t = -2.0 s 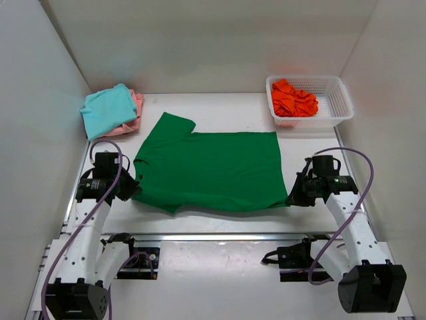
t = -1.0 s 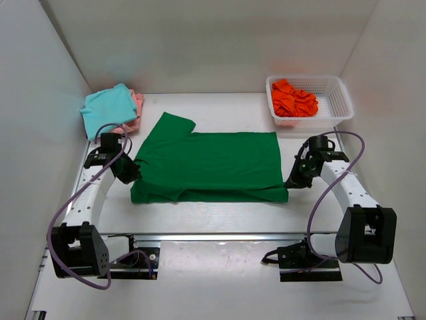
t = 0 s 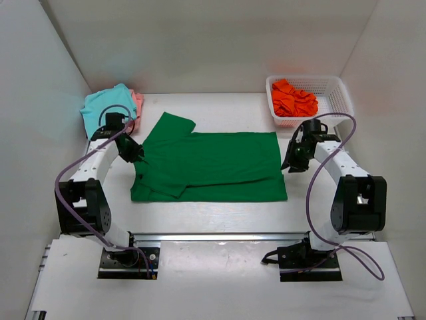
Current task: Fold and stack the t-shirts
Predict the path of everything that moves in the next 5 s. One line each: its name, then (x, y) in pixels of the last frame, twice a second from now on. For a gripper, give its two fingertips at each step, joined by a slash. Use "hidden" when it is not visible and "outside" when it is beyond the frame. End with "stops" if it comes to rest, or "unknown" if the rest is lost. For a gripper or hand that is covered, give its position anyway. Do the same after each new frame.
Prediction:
green t-shirt: (206, 163) (205, 164) (203, 174) (204, 182) (204, 182) (204, 182) (204, 182) (204, 182) (204, 182) (204, 182) (206, 186)
robot's left gripper: (141, 158)/(143, 156) (162, 178)/(162, 178) (157, 193)/(157, 193) (155, 194)/(156, 193) (155, 135)/(159, 131) (149, 134)/(156, 130) (152, 141)/(158, 139) (156, 140)/(156, 140) (156, 140)/(156, 140) (148, 143)/(148, 143) (151, 156)/(151, 156)
robot's right gripper: (282, 168)/(289, 171) (261, 173)/(264, 174) (260, 186)/(264, 187) (270, 197)/(274, 199) (270, 153)/(272, 154) (272, 149)/(274, 149) (273, 143)/(275, 144) (272, 146)/(278, 149) (274, 149)/(275, 149) (275, 145)/(277, 146) (276, 157)/(278, 158)

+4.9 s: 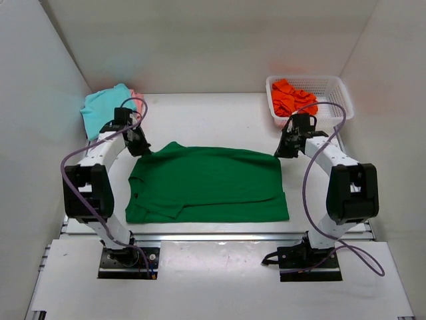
green t-shirt: (206, 185) (207, 194) (208, 196) (208, 197) (208, 198) (208, 198) (208, 197) (212, 189) (216, 175) (204, 167) (207, 161)
robot's left gripper: (150, 152)/(150, 152) (146, 177)/(146, 177) (143, 184)/(143, 184) (139, 188)/(139, 188) (136, 191)/(136, 190) (136, 186)/(141, 183) (159, 190)/(163, 188) (178, 160)/(181, 159) (202, 136)/(203, 135) (211, 124)/(211, 124) (206, 102)/(206, 102)
robot's right gripper: (276, 155)/(278, 155) (280, 175)/(281, 176) (282, 181)/(284, 181) (283, 181)/(285, 182) (283, 189)/(285, 189) (285, 183)/(288, 184) (268, 176)/(270, 176) (267, 191)/(269, 191) (237, 208)/(239, 208) (212, 207)/(214, 207) (229, 194)/(230, 194)

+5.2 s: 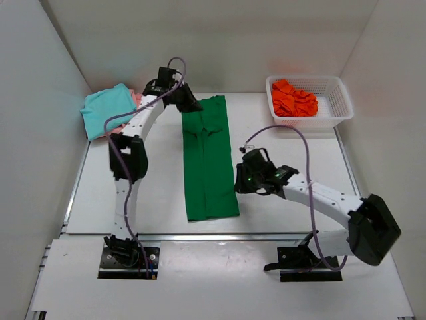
green t-shirt: (208, 159) (208, 159) (208, 159) (208, 159) (207, 159) (207, 151) (206, 140) stops
robot's left gripper: (202, 111)/(203, 111) (171, 195)/(176, 190) (179, 210)/(185, 206) (189, 212)/(189, 212) (187, 216)/(187, 216) (184, 179)/(184, 179) (182, 156)/(182, 156) (181, 145)/(183, 142) (177, 140)/(178, 137) (182, 165)/(187, 159) (182, 176)/(188, 171)
robot's right gripper: (235, 188)/(237, 188) (245, 202)/(254, 202) (236, 210)/(245, 209) (236, 211)/(238, 210) (237, 213)/(239, 213) (234, 181)/(236, 181) (233, 148)/(235, 148) (228, 138)/(230, 138) (237, 136)/(243, 137) (231, 167)/(241, 168) (226, 173)/(235, 175)

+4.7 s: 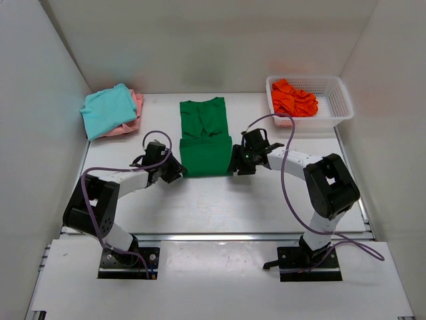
green t-shirt: (206, 138) (206, 138) (204, 159) (204, 170) (203, 161) (202, 154) (202, 154) (204, 153) (200, 154) (165, 118) (135, 107)
robot's left gripper: (180, 175)/(186, 170) (186, 174)/(189, 172) (185, 193)/(185, 193) (179, 210)/(179, 210) (179, 165)/(179, 165) (173, 130)/(177, 125) (169, 150)/(176, 143) (179, 152)/(194, 149) (188, 153)/(188, 153) (159, 104)/(160, 104) (122, 93)/(123, 93)
robot's right gripper: (228, 172)/(237, 173) (226, 172)/(231, 174) (230, 190)/(232, 190) (232, 209)/(234, 209) (233, 163)/(234, 163) (226, 118)/(232, 120) (241, 132)/(247, 134) (240, 142)/(246, 143) (251, 132)/(258, 133) (254, 135)/(260, 136) (250, 145)/(256, 147)

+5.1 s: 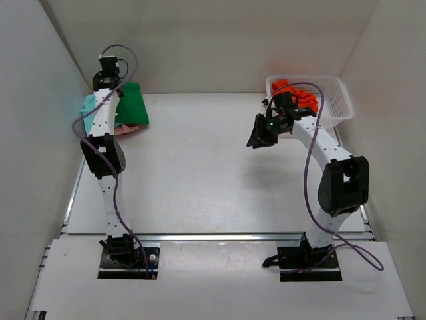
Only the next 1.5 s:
green t-shirt: (127, 105) (114, 102) (110, 106) (110, 107)
robot's left gripper: (111, 97)/(111, 97) (92, 100)/(92, 99) (80, 98)/(98, 89) (144, 144)/(161, 136)
robot's right gripper: (247, 145)/(253, 147) (238, 135)/(243, 136) (239, 147)/(244, 148) (257, 151)/(264, 152)

